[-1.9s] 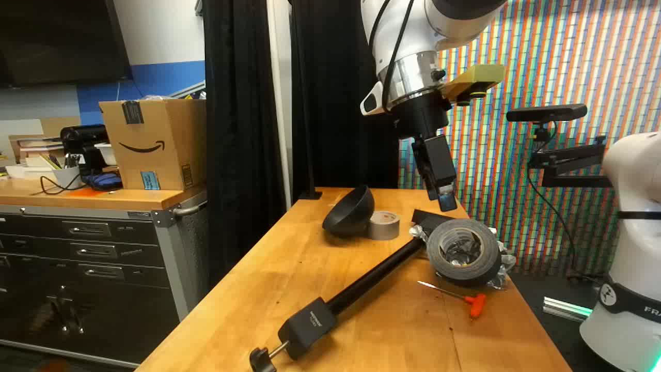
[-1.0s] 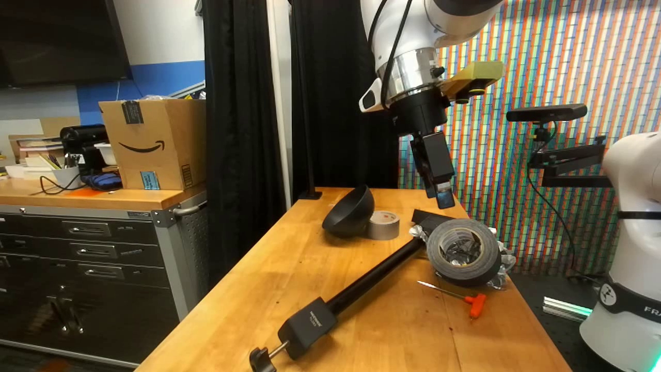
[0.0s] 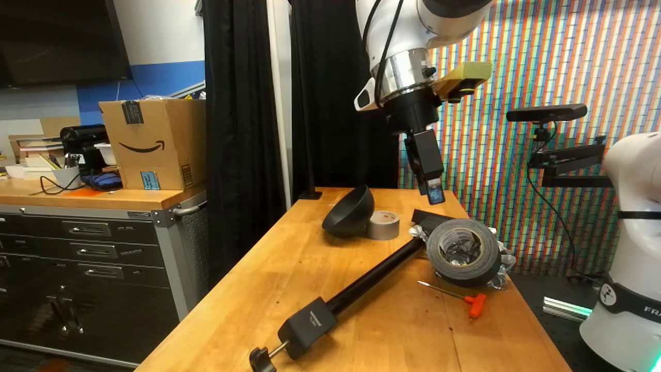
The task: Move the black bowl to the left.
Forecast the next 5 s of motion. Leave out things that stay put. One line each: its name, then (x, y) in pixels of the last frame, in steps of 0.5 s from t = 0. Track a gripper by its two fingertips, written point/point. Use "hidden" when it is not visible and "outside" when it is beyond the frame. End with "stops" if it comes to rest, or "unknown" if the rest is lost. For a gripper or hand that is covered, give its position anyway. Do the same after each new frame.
gripper: (427, 194)/(438, 203) (394, 172)/(400, 174) (381, 163)/(393, 157) (367, 159)/(383, 149) (357, 171)/(373, 162) (350, 184)/(365, 175) (350, 190)/(365, 181) (356, 196)/(370, 187) (357, 201)/(371, 191) (357, 203)/(370, 194) (362, 204)/(369, 199)

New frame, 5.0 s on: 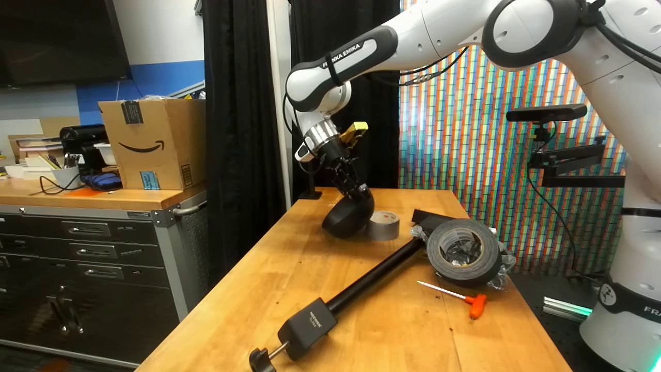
black bowl: (349, 213) (354, 211) (352, 211) (345, 210) (338, 216) (330, 221) (335, 231) (352, 243) (353, 247) (348, 252) (344, 258)
green cube: hidden hidden hidden hidden hidden hidden hidden (350, 249) (346, 250) (340, 257) (333, 268)
gripper: (362, 204)/(369, 199) (364, 202)/(365, 201) (364, 201)/(365, 200) (351, 195)/(352, 195) (314, 192)/(315, 192) (311, 202)/(311, 203) (345, 225)/(346, 227) (365, 245)/(367, 248) (365, 257)/(367, 260) (363, 271)/(365, 274) (356, 278)/(357, 282)

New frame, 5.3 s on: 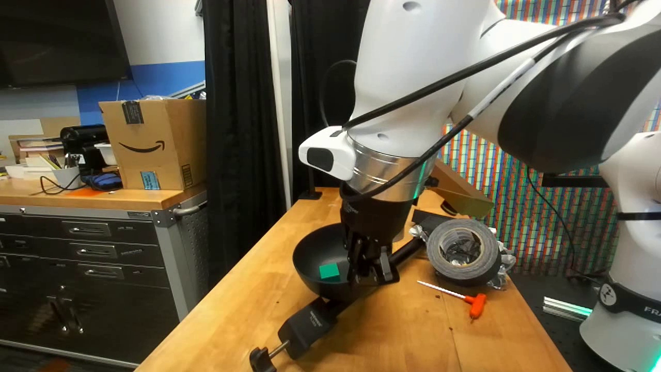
black bowl: (343, 261) (337, 260) (383, 278) (433, 296) (474, 311) (460, 299) (445, 287) (442, 285) (444, 287) (446, 289) (445, 293)
green cube: (329, 275) (323, 274) hidden hidden hidden hidden hidden hidden hidden (442, 298) (453, 309)
gripper: (352, 280)/(354, 284) (347, 278)/(349, 283) (345, 278)/(346, 282) (429, 303)/(432, 308) (519, 308)/(522, 313) (525, 295)/(529, 300) (485, 275)/(488, 279) (450, 262)/(453, 265) (457, 288)/(460, 292) (483, 324)/(486, 329) (482, 323)/(498, 342)

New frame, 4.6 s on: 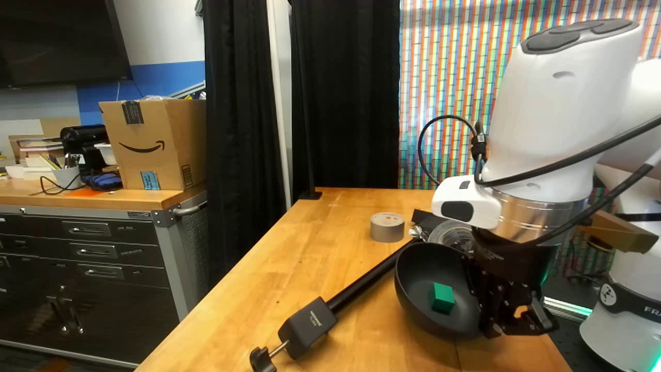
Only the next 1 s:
green cube: (442, 298) (456, 311) (459, 314)

